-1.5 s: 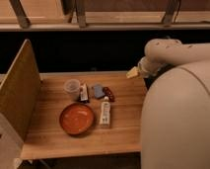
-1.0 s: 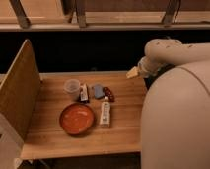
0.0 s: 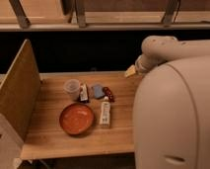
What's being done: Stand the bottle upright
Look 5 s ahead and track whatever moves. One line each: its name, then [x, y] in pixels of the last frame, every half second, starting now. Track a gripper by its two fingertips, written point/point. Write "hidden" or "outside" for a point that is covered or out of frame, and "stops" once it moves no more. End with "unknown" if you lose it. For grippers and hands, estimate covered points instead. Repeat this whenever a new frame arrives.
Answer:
robot's right gripper: [146, 75]/[125, 79] [138, 75]/[118, 79] [137, 78]/[117, 82] [134, 80]/[114, 85] [123, 90]/[103, 97] [121, 88]/[102, 94] [120, 91]/[101, 96] [115, 101]/[97, 106] [113, 104]/[95, 108] [108, 106]/[100, 108] [104, 102]/[103, 103]

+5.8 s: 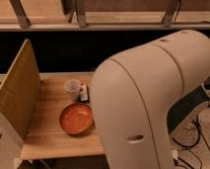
robot's right gripper: [99, 90]/[98, 90] [100, 90]/[99, 90] [98, 91]/[97, 92] [98, 91]/[97, 92] [98, 91]/[97, 92] [98, 88]/[97, 89] [97, 87]/[96, 88] [97, 85]/[96, 85] [97, 85]/[96, 86] [93, 85]/[92, 86] [93, 88]/[92, 89]

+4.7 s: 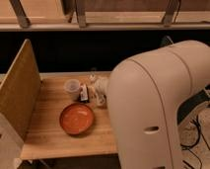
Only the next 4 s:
small white-labelled bottle: [97, 92] [100, 94] [102, 95] [102, 94] [96, 92] [96, 93] [97, 94] stops
robot's right gripper: [92, 86]/[91, 87] [94, 88]/[93, 89] [97, 89]/[96, 90] [97, 88]/[96, 89] [91, 87]/[90, 88] [91, 89]/[90, 90] [97, 86]/[89, 96] [99, 85]/[89, 97] [99, 85]/[89, 97]

